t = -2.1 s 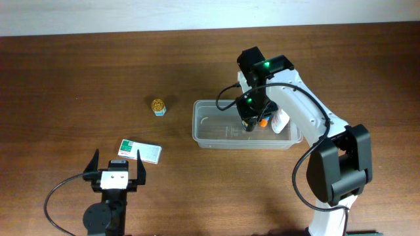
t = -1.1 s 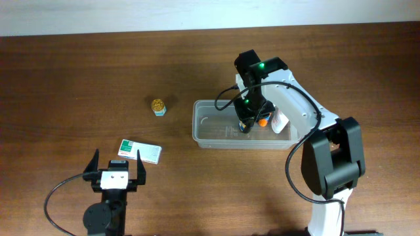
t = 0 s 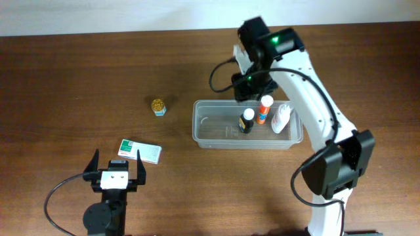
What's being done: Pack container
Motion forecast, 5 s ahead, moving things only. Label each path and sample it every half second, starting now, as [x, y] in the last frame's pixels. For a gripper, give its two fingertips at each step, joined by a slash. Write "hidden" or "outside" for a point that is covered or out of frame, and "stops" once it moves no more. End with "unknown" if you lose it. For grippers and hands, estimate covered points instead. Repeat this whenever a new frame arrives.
robot's left gripper: [99, 150]/[136, 151] [99, 150]/[136, 151] [99, 150]/[136, 151] [99, 150]/[136, 151] [99, 150]/[136, 151] [99, 150]/[136, 151] [97, 142]/[137, 144] [96, 129]/[138, 135] [104, 78]/[143, 92] [90, 75]/[129, 78] [88, 131]/[113, 102]
robot's right gripper: [237, 98]/[250, 94] [302, 58]/[338, 58] [371, 58]/[407, 75] stops

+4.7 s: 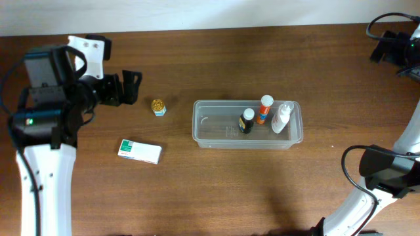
robot's left gripper: [104, 72]/[140, 75] [91, 137]/[108, 103] [109, 149]/[123, 118] [119, 152]/[137, 127] [128, 163]/[148, 139] [129, 163]/[149, 140] [128, 167]/[147, 144] [129, 164]/[148, 141] [129, 163]/[148, 140] [134, 155]/[145, 142] [136, 155]/[145, 143]

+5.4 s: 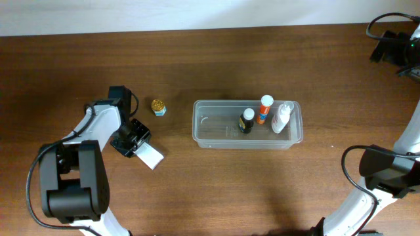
white and green medicine box: [144, 151] [145, 149] [138, 115] [184, 81] [202, 95] [218, 105] [223, 108] [223, 108] [223, 109] [223, 112] [222, 120]
robot's left gripper: [136, 155]/[146, 144] [139, 151]/[147, 143] [130, 111]/[140, 102] [176, 74]/[189, 71] [204, 89]/[217, 89] [214, 95]/[230, 102] [211, 105]/[226, 114] [218, 80]/[227, 85] [219, 91]/[224, 93] [222, 102]/[222, 102] [219, 113]/[219, 113]

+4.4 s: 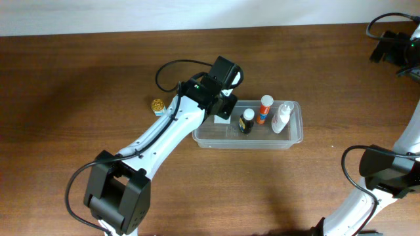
white and green medicine box: [223, 110] [222, 118] [221, 126] stops
robot's left gripper: [221, 101]/[222, 101] [218, 110]/[218, 110] [222, 111]/[222, 111] [179, 71]/[205, 78] [133, 77]/[167, 76] [142, 98]/[173, 98] [143, 102]/[172, 100] [148, 108]/[175, 106] stops

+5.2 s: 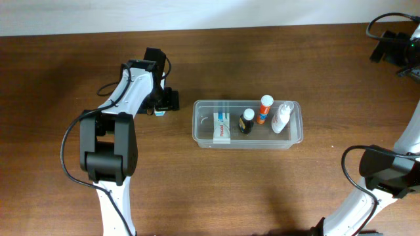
small jar with gold lid: [158, 108] [159, 108] [162, 106] [170, 99] [177, 93] [204, 96] [219, 114] [221, 118] stops
robot's left gripper: [148, 112]/[174, 109] [152, 110]/[171, 109] [156, 110]/[167, 109] [155, 111]/[167, 110] [160, 92]/[173, 92] [203, 99]/[216, 102] [215, 116]/[229, 119] [217, 117]/[230, 121] [215, 121]/[228, 124] stops

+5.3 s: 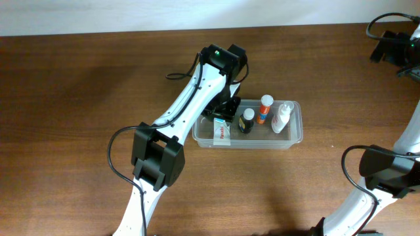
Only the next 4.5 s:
robot's left gripper: [215, 120]/[230, 124] [219, 106]/[235, 110] [163, 67]/[200, 73] [134, 102]/[176, 108] [135, 103]/[177, 111] [153, 91]/[186, 109] [113, 121]/[150, 132] [97, 141]/[136, 144] [97, 147]/[135, 148] [103, 150]/[140, 152]

